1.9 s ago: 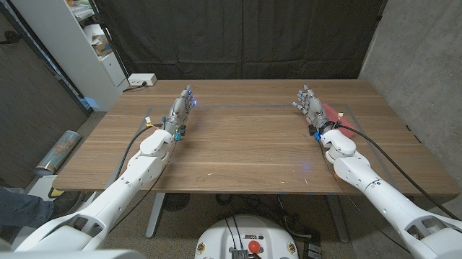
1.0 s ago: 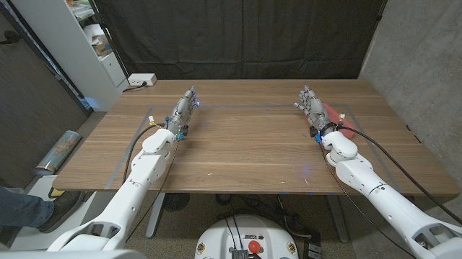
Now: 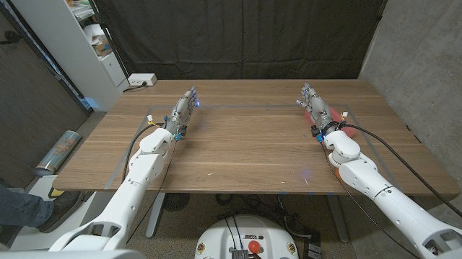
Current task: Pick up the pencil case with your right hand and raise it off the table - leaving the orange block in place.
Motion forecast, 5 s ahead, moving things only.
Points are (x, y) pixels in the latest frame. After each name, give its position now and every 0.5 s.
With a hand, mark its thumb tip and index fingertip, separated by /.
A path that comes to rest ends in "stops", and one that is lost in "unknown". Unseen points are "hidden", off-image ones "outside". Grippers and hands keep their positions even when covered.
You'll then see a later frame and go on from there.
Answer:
right robot hand: (306, 83)/(302, 89) (305, 82)/(302, 87) (304, 81)/(303, 86) (304, 79)/(304, 84) (304, 77)/(306, 82) (305, 77)/(307, 80) (305, 78)/(309, 78) (305, 78)/(311, 77) (305, 80)/(313, 77) (305, 81)/(315, 77) (305, 84)/(317, 77)

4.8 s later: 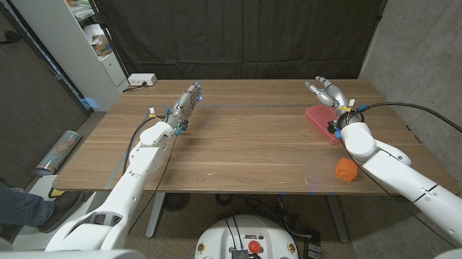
right robot hand: (305, 83)/(316, 77) (304, 85)/(318, 77) (303, 88)/(320, 77) (303, 90)/(321, 78) (302, 93)/(323, 78) (303, 96)/(324, 80) (304, 100)/(326, 82) (305, 103)/(327, 85) (306, 105)/(329, 88) (307, 106)/(331, 91) (307, 109)/(333, 94)

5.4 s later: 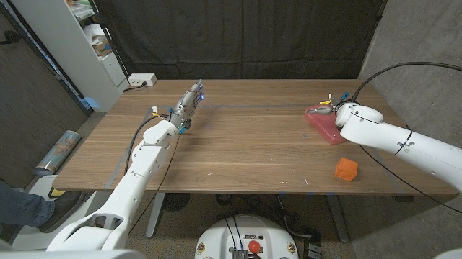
right robot hand: (308, 112)/(334, 97) (309, 114)/(336, 101) (310, 115)/(338, 104) (310, 117)/(339, 106) (310, 119)/(338, 108) (311, 121)/(337, 109) (312, 123)/(336, 110) (312, 123)/(336, 110) (313, 122)/(336, 110) (313, 122)/(336, 109) (315, 119)/(337, 106)

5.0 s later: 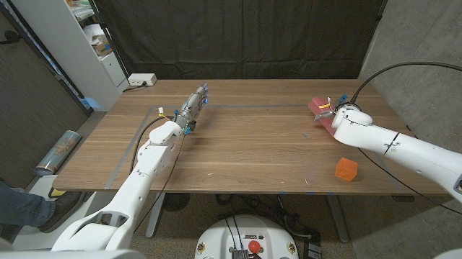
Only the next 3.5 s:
pink pencil case: (329, 118) (330, 115) (330, 111) (330, 107) (329, 102) (327, 97) (328, 91) (331, 86)
right robot hand: (315, 119)/(337, 106) (315, 116)/(338, 104) (315, 113)/(338, 100) (315, 109)/(338, 95) (315, 105)/(337, 90) (314, 100)/(336, 84) (315, 95)/(336, 78) (318, 91)/(339, 73)

